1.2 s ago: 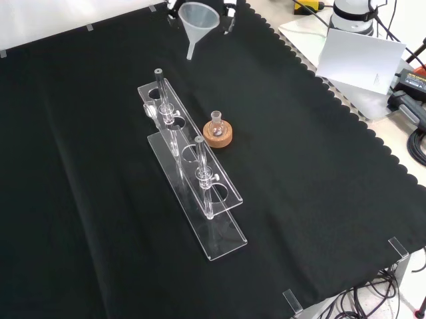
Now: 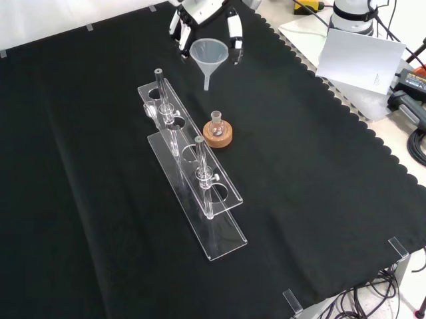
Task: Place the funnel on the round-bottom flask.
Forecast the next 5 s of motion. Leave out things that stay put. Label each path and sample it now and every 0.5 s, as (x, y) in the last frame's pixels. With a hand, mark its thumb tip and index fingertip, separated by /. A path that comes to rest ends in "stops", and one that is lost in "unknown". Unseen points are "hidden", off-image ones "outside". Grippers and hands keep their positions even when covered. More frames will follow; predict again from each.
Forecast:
translucent plastic funnel: (208, 58) (211, 66) (214, 74) (217, 82) (218, 84) (219, 87) (220, 90) (216, 88) (217, 92) (217, 95) (218, 96)
white five-fingered robot hand: (235, 62)/(185, 60) (238, 70)/(188, 68) (240, 78)/(192, 77) (243, 85)/(195, 86) (244, 88)/(196, 88) (245, 91)/(197, 91) (246, 94)/(198, 94) (242, 92)/(194, 92) (243, 96)/(195, 97) (243, 99)/(196, 100) (243, 100)/(196, 101)

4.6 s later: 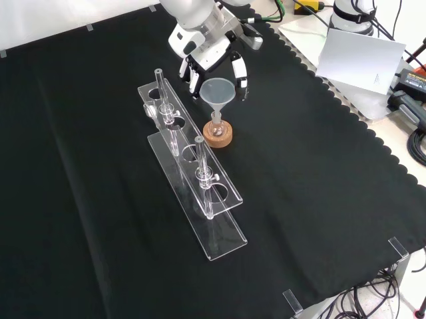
robot's hand: (224, 97) (225, 98) (223, 101) (222, 106) (221, 106) (220, 107) (221, 110) (213, 111) (213, 107) stops

